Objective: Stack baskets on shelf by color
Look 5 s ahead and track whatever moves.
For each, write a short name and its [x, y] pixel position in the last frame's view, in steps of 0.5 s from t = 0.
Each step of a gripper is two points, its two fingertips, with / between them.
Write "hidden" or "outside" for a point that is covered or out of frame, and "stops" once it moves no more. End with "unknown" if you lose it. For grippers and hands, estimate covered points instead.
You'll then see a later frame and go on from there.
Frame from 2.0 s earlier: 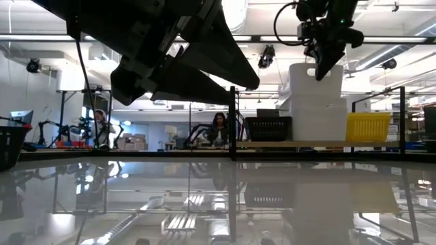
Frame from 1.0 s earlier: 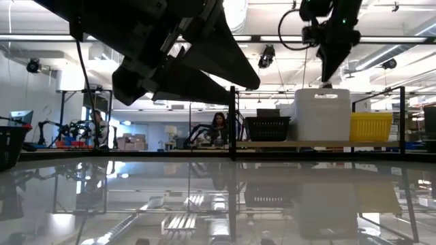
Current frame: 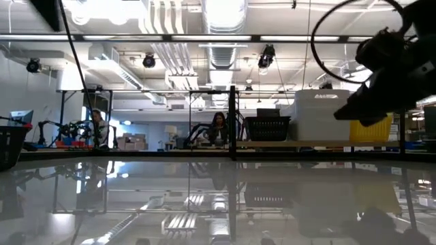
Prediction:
black slotted basket: [8, 147] [8, 147] [9, 147] [40, 134] [235, 66] [274, 67] [262, 91] [262, 101] [264, 110] [265, 120] [265, 126]
robot's left gripper: [63, 29]/[61, 19] outside outside outside [256, 61]/[256, 61] [278, 66]/[278, 66] [264, 95]/[264, 95] [263, 104]/[263, 104] [265, 112]/[265, 112] [266, 104]/[268, 107] [277, 68]/[281, 67]
robot's right gripper: [336, 97]/[335, 99] [352, 108]/[350, 110] [368, 127]/[363, 128] outside outside outside outside outside outside outside outside

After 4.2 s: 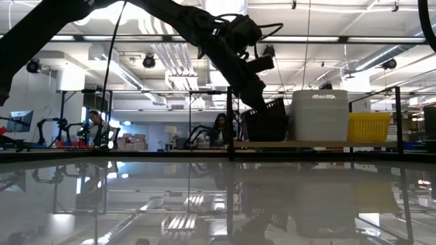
black slotted basket: [264, 115] [265, 124] stops
robot's left gripper: [265, 113]/[265, 113] [271, 91]/[274, 93] [272, 44]/[276, 41] [213, 34]/[217, 29] [163, 45]/[164, 36] [129, 65]/[127, 56] [115, 39]/[112, 34] [100, 55]/[100, 55] [104, 63]/[104, 63] [104, 66]/[104, 66] [104, 66]/[104, 66]
robot's right gripper: outside outside outside [349, 57]/[349, 57] [354, 27]/[354, 27] [350, 43]/[350, 43] [347, 46]/[347, 46] [346, 63]/[346, 63] stops

